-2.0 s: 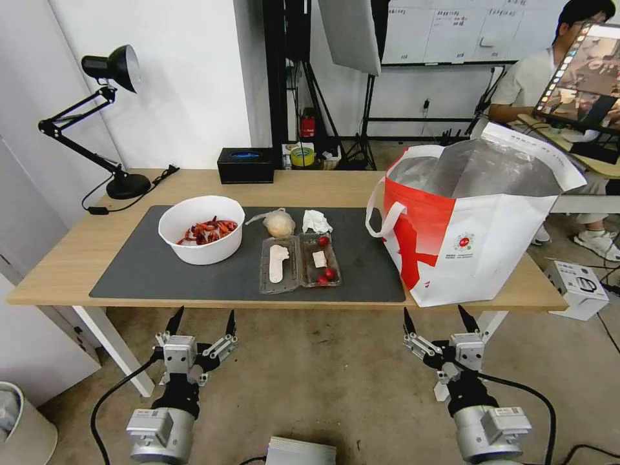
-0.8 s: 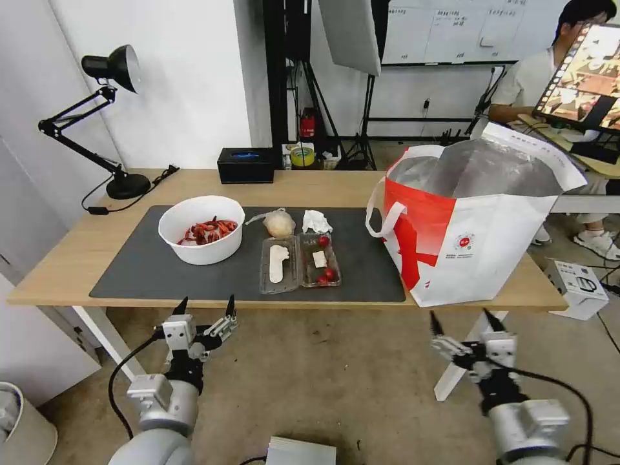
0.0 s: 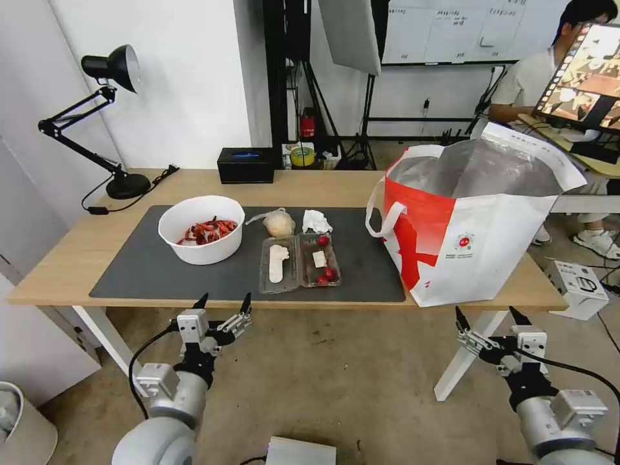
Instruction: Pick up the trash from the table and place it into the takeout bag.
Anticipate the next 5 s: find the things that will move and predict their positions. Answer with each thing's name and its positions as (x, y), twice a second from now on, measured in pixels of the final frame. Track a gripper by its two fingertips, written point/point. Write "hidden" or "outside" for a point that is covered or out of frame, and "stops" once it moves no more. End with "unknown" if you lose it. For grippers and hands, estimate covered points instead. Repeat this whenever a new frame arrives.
clear plastic clamshell box: (300, 263) (300, 263) (300, 263) (300, 263) (300, 263) (300, 263) (297, 262) (296, 257) (309, 253) (314, 256) (316, 257)
robot's left gripper: (205, 297)/(250, 295) (235, 298)/(269, 284) (270, 299)/(295, 275) (286, 300)/(307, 272) (290, 297)/(310, 270) (295, 295)/(316, 268) (281, 291)/(303, 266) (273, 281)/(294, 255) (288, 261)/(312, 236) (299, 256)/(326, 239) (290, 251)/(302, 251)
robot's right gripper: (512, 310)/(457, 310) (504, 309)/(451, 310) (503, 310)/(450, 311) (503, 312)/(451, 312) (504, 313)/(452, 313) (502, 314)/(450, 315) (500, 316)/(449, 315) (497, 317)/(447, 317) (497, 317)/(447, 317) (488, 316)/(439, 316) (447, 304)/(405, 305)

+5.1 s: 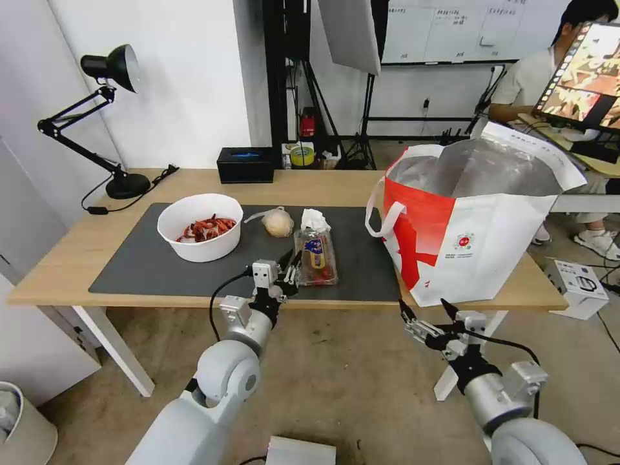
robot's left gripper: (292, 251)/(301, 252) (300, 257)/(300, 257) (299, 260)/(299, 260) (305, 260)/(305, 260) (310, 266)/(311, 266) (314, 275)/(314, 275) (315, 275)/(315, 275) (316, 274)/(317, 274) (315, 272)/(316, 272) (278, 257)/(297, 258) (207, 274)/(247, 272)
robot's right gripper: (443, 302)/(401, 303) (408, 284)/(374, 278) (379, 276)/(352, 263) (357, 254)/(332, 241) (343, 256)/(319, 241) (337, 260)/(312, 245) (331, 260)/(312, 247) (325, 258)/(319, 254) (323, 256)/(323, 256) (323, 255)/(323, 255) (330, 252)/(330, 252)

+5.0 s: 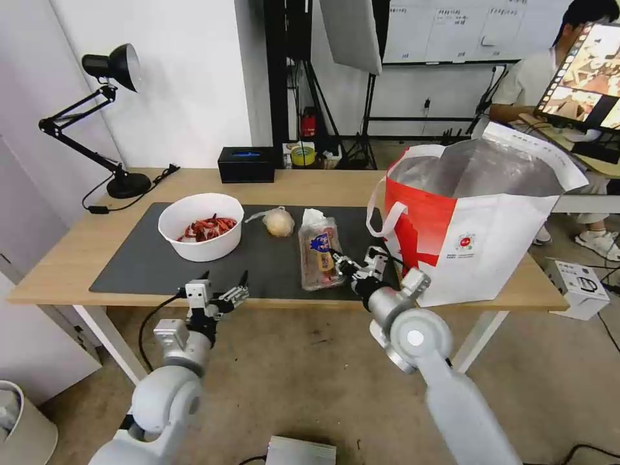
clear plastic clamshell box: (321, 254) (330, 248) (352, 225) (409, 180) (464, 141) (492, 131) (481, 152) (466, 168) (447, 181) (435, 189) (434, 189)
robot's left gripper: (207, 274)/(247, 272) (189, 278)/(231, 274) (173, 282)/(217, 278) (174, 282)/(218, 278) (169, 280)/(213, 275) (163, 286)/(207, 279) (163, 289)/(207, 281) (159, 291)/(202, 282) stops
robot's right gripper: (330, 252)/(330, 252) (335, 249)/(335, 249) (360, 220)/(360, 220) (423, 178)/(423, 178) (484, 130)/(484, 130) (518, 126)/(518, 126) (498, 146)/(498, 146) (480, 165)/(480, 165) (473, 176)/(468, 163) (476, 159)/(470, 124) (450, 154)/(437, 130)

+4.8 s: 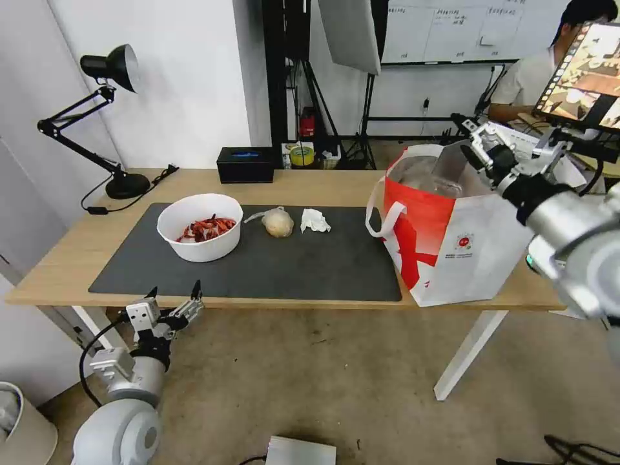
robot's left gripper: (155, 290)/(199, 282) (157, 288)/(202, 280) (172, 292)/(216, 287) (186, 297)/(231, 295) (194, 302)/(239, 302) (197, 306)/(242, 308) (196, 306)/(241, 307) (189, 309)/(234, 307) (187, 312)/(232, 310) (199, 312)/(244, 310) (201, 308)/(246, 306)
robot's right gripper: (462, 148)/(453, 118) (438, 181)/(413, 170) (440, 241)/(401, 241) (448, 280)/(405, 281) (437, 300)/(393, 304) (439, 304)/(394, 307) (416, 296)/(373, 301) (387, 270)/(349, 277) (363, 246)/(327, 252) (338, 233)/(304, 239) (329, 212)/(294, 217)

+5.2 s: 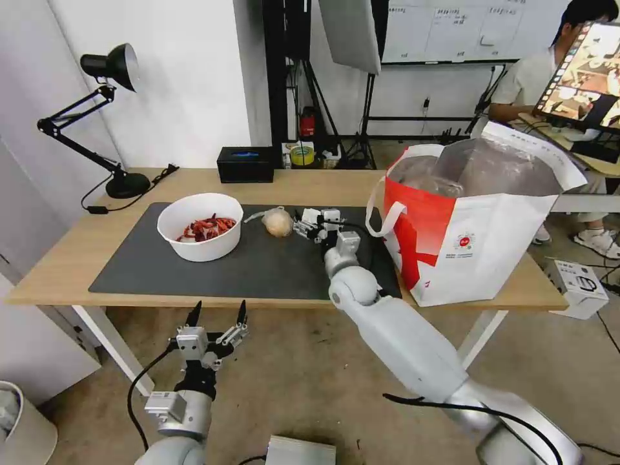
crumpled white tissue: (314, 221) (314, 221) (314, 221) (313, 220) (314, 219) (318, 218) (322, 218) (322, 224) (344, 244) (381, 247) (417, 227)
robot's left gripper: (200, 305)/(245, 303) (195, 302)/(240, 298) (194, 302)/(239, 298) (196, 305)/(240, 301) (200, 307)/(243, 303) (204, 308)/(247, 304) (206, 308)/(249, 305) (200, 307)/(243, 304) (206, 307)/(248, 305) (212, 308)/(255, 307) (211, 308)/(254, 308)
robot's right gripper: (330, 210)/(296, 212) (333, 214)/(300, 212) (330, 216)/(298, 213) (329, 224)/(300, 221) (322, 225)/(310, 224) (317, 223)/(317, 223) (323, 217)/(323, 217) (319, 226)/(319, 226) (341, 248)/(341, 248) (380, 256)/(379, 256) (414, 242)/(413, 242)

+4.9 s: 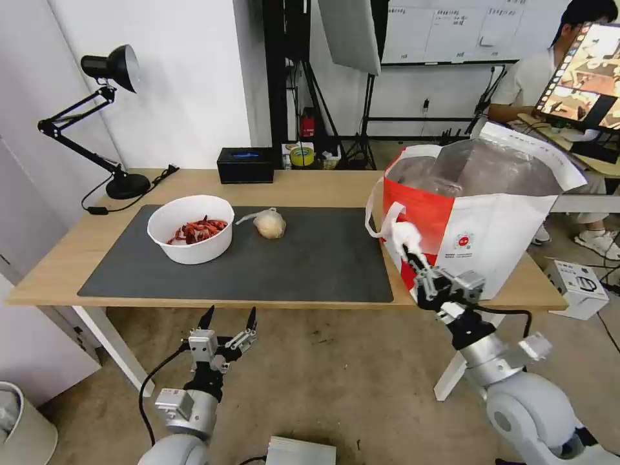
crumpled white tissue: (406, 239) (459, 179) (504, 119) (517, 121) (503, 158) (494, 162) hidden hidden hidden hidden hidden
robot's left gripper: (212, 308)/(255, 309) (211, 308)/(254, 309) (211, 306)/(254, 307) (218, 303)/(260, 303) (224, 304)/(265, 304) (219, 305)/(261, 305) (218, 307)/(260, 307) (217, 306)/(260, 306) (212, 305)/(256, 305) (212, 306)/(256, 305) (224, 306)/(267, 306)
robot's right gripper: (406, 247)/(406, 247) (456, 190)/(456, 190) (505, 126)/(505, 126) (517, 132)/(516, 132) (505, 159)/(504, 159) (519, 161)/(491, 159) (532, 163)/(487, 160) (527, 148)/(479, 149) (508, 154)/(461, 157) (489, 212)/(442, 216) (472, 264)/(425, 267)

